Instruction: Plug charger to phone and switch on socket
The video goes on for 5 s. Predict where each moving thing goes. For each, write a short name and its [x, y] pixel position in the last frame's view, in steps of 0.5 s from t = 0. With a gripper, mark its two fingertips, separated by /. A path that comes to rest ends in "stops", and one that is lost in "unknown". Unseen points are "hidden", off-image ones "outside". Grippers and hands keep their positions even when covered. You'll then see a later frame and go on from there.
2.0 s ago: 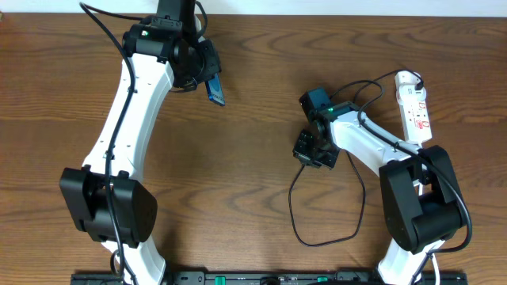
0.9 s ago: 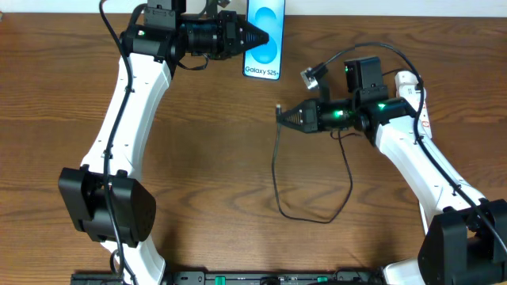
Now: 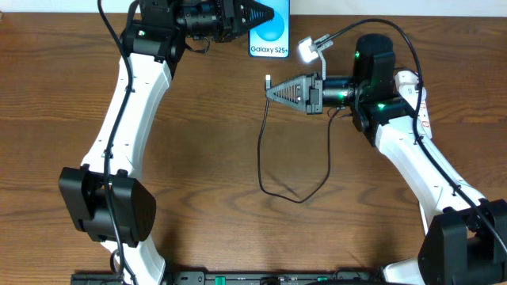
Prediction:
black charging cable: [323, 136] [320, 131] [320, 126] [319, 124] stops
robot's right gripper: [265, 95]/[265, 95] [264, 88]/[264, 88] [268, 81]/[268, 81] [267, 76]/[267, 76] [265, 77]/[265, 77] [264, 77]/[264, 77] [264, 77]/[264, 77] [264, 74]/[264, 74] [263, 72]/[263, 72] [264, 69]/[264, 69] [264, 62]/[268, 66]

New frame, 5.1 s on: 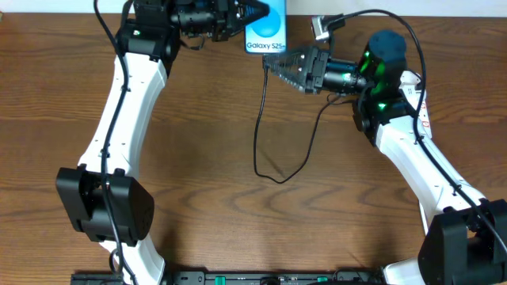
blue-screen smartphone: [265, 12] [250, 57] [256, 87] [259, 98] [261, 102] [263, 105] [267, 111] [267, 114] stops
black charging cable: [318, 123] [312, 136] [310, 145] [313, 150] [317, 152] [320, 153] [324, 157] stops
robot's left gripper: [264, 10]/[265, 9] [248, 66]/[249, 66] [267, 95]/[268, 94] [260, 99]/[261, 99] [262, 102]/[263, 102] [269, 111]/[270, 111] [267, 113]/[272, 112] [261, 118]/[269, 115] [248, 120]/[265, 117] [226, 112]/[259, 110] [153, 87]/[199, 83]
robot's right gripper: [263, 65]/[269, 72] [272, 98]/[294, 113] [285, 115]/[313, 129] [285, 116]/[314, 129] [283, 117]/[313, 130] [284, 116]/[314, 129] [284, 117]/[314, 129] [284, 117]/[314, 130] [285, 118]/[316, 131] [297, 129]/[330, 142] [299, 131]/[334, 143]

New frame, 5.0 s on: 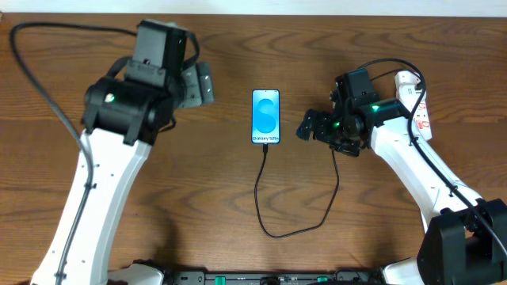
robot's left gripper: [156, 84]/[202, 79] [149, 97]/[196, 93] stops
robot's right gripper: [299, 131]/[333, 143] [336, 120]/[370, 138] [440, 86]/[471, 118] [441, 97]/[467, 126] [432, 99]/[454, 128] [431, 98]/[451, 129] [430, 97]/[450, 127] [428, 97]/[447, 127] [425, 98]/[445, 128] [435, 97]/[451, 129] [428, 97]/[445, 128]

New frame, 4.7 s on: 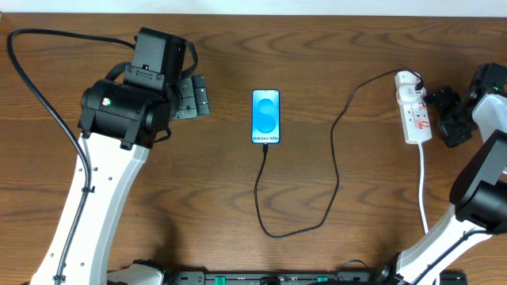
robot's right gripper: [433, 97]/[449, 129] [428, 97]/[445, 128] [437, 101]/[453, 133] [437, 99]/[454, 130] [432, 97]/[447, 129] [432, 100]/[450, 131] [431, 99]/[449, 130] [429, 96]/[447, 126] [428, 96]/[446, 126] [423, 101]/[440, 130] [434, 121]/[456, 155]

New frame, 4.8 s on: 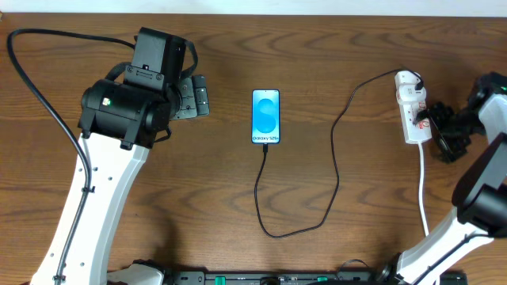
robot's right gripper: [422, 118]/[440, 149] [420, 127]/[449, 160] [373, 174]/[412, 194] [379, 191]/[417, 208] [378, 192]/[416, 209] [370, 182]/[416, 178] [347, 172]/[392, 157] [343, 166]/[387, 151] [357, 164]/[401, 156] [363, 162]/[407, 158] [363, 162]/[407, 158]

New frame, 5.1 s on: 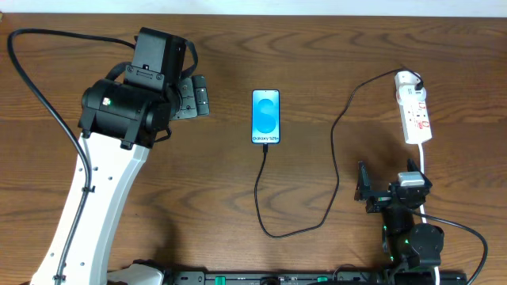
robot's left gripper: [149, 97]/[196, 93] [147, 115]/[194, 112] [124, 162]/[172, 155] [152, 153]/[195, 161] [152, 158]/[194, 167] [138, 157]/[181, 160] [134, 159]/[173, 157] [129, 164]/[170, 161] stops

